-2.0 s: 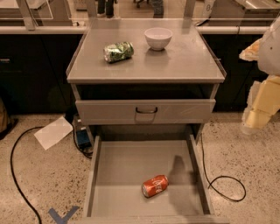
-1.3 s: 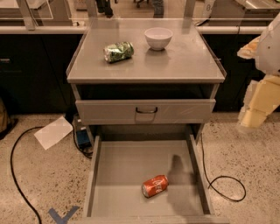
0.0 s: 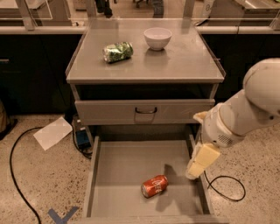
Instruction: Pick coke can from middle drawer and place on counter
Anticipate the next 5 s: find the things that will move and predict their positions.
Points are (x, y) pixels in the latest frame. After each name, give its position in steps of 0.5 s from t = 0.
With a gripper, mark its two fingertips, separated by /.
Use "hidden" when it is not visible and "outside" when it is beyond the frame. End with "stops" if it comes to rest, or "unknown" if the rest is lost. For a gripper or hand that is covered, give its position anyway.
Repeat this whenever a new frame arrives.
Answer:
robot gripper with yellow fingers: (189, 177)/(194, 117) (185, 182)/(189, 125) (180, 186)/(185, 132) (166, 200)/(176, 148) (160, 206)/(174, 158) (158, 208)/(175, 165) (155, 211)/(173, 171) (158, 211)/(175, 171) (157, 208)/(174, 168) (157, 204)/(170, 163) (157, 204)/(164, 159)

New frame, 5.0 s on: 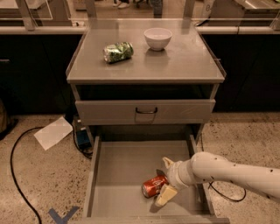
red coke can: (155, 186) (155, 186) (155, 186) (155, 186) (155, 186) (155, 186) (155, 186) (153, 186) (153, 186) (155, 182) (159, 170)
robot gripper with yellow fingers: (157, 204)/(164, 159) (157, 201)/(158, 157) (157, 198)/(153, 156) (156, 200)/(153, 158) (156, 202)/(152, 161) (156, 204)/(153, 164) (154, 202)/(150, 170) (152, 196)/(151, 174) (153, 194)/(152, 176) (155, 190)/(154, 172) (159, 178)/(158, 159)

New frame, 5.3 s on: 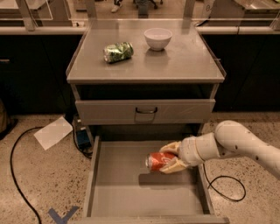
red coke can: (161, 161) (164, 139) (166, 114) (166, 97) (165, 81) (166, 69) (168, 68) (168, 63) (168, 58) (167, 59) (166, 60)
robot gripper with yellow fingers: (161, 171)/(160, 151) (164, 149)/(162, 127) (166, 125)/(164, 100) (165, 108)/(163, 83) (164, 92)/(162, 66) (165, 80)/(163, 55) (168, 77)/(168, 55) (168, 71)/(166, 51) (167, 66)/(165, 47) (166, 67)/(165, 49) (165, 68)/(164, 50)

